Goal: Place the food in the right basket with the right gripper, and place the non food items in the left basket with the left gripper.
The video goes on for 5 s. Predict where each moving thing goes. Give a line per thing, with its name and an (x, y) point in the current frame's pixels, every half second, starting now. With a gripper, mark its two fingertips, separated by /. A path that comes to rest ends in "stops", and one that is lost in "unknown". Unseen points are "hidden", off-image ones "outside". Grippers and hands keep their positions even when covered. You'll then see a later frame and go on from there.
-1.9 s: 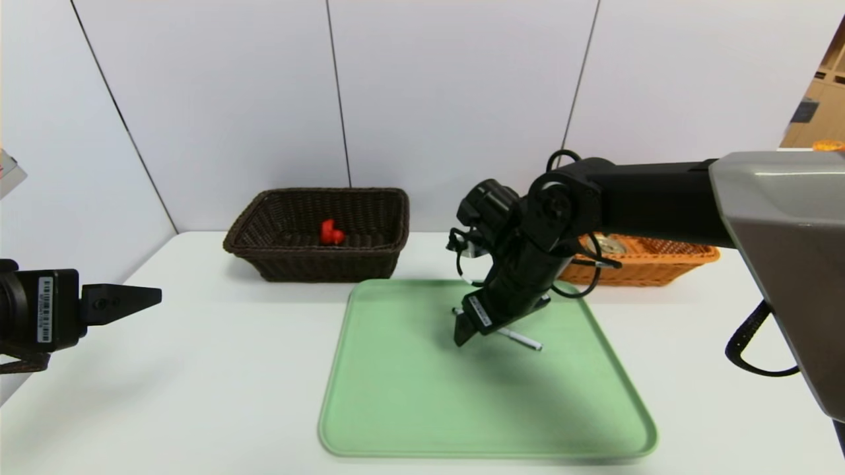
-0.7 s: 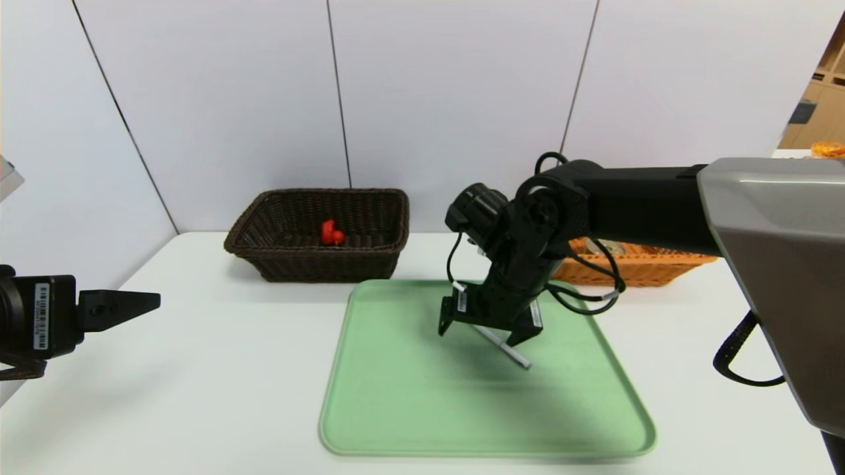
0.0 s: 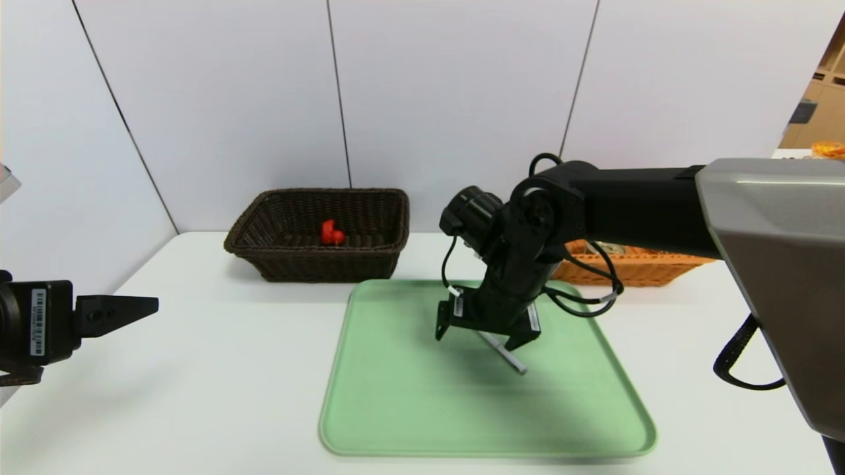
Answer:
white pen: (490, 339) (490, 339) (490, 339) (490, 339) (490, 339) (490, 339) (490, 339) (490, 339) (488, 338) (486, 337) (475, 317)
left gripper: (158, 300)/(158, 309) (156, 307)/(156, 316) (159, 311)/(159, 321) (162, 315)/(162, 325) stops
right gripper: (438, 339)/(508, 350) (457, 363)/(523, 348) (464, 361)/(521, 338) (470, 358)/(517, 327) (464, 359)/(515, 329) (463, 363)/(514, 331) (463, 364)/(513, 333) (464, 365)/(512, 334) (470, 357)/(504, 335) (476, 350)/(496, 336) (471, 326)/(481, 318)

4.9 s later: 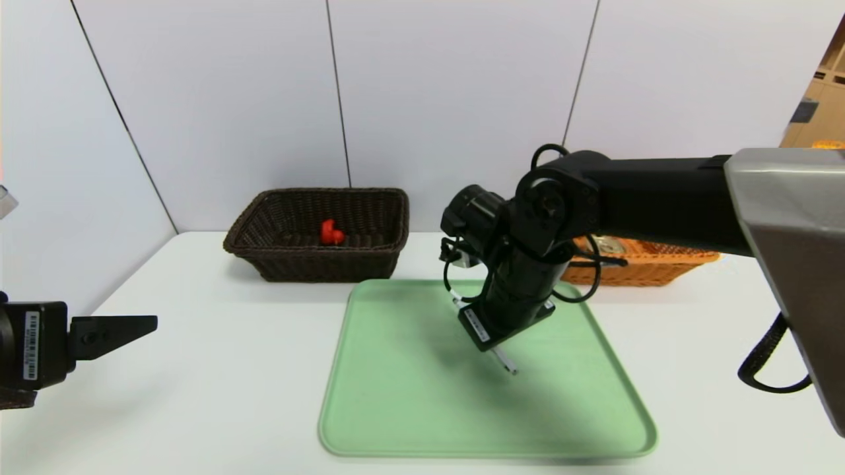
white pen: (485, 336) (449, 262) (414, 187) (377, 137) (358, 152) (364, 163) (367, 177) (361, 218) (340, 238) stops
left gripper: (157, 318)/(157, 327) (157, 323)/(157, 333) (157, 329)/(157, 338) (156, 338)/(156, 348) (149, 350)/(149, 360) (137, 350)/(137, 361) (127, 354)/(127, 364) (126, 354)/(126, 364) (110, 351)/(111, 362) (78, 349)/(80, 361) (61, 318)/(64, 330)
right gripper: (481, 344)/(490, 336) (446, 274)/(456, 268) (412, 203)/(422, 199) (375, 157)/(386, 154) (354, 175)/(366, 172) (359, 185)/(371, 182) (363, 191)/(378, 188) (350, 188)/(389, 185) (395, 173)/(428, 171) (499, 156)/(516, 156) (663, 153)/(672, 152)

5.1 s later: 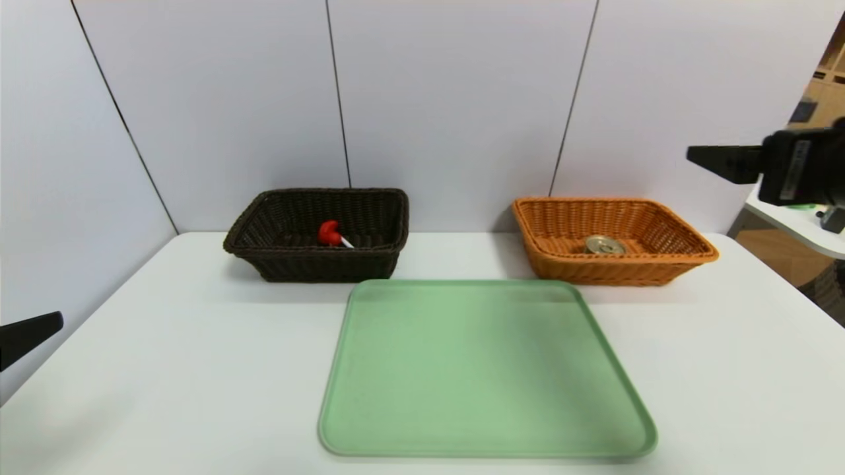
left gripper: (59, 313)/(62, 325) (31, 316)/(35, 328) outside outside outside outside outside outside outside outside outside

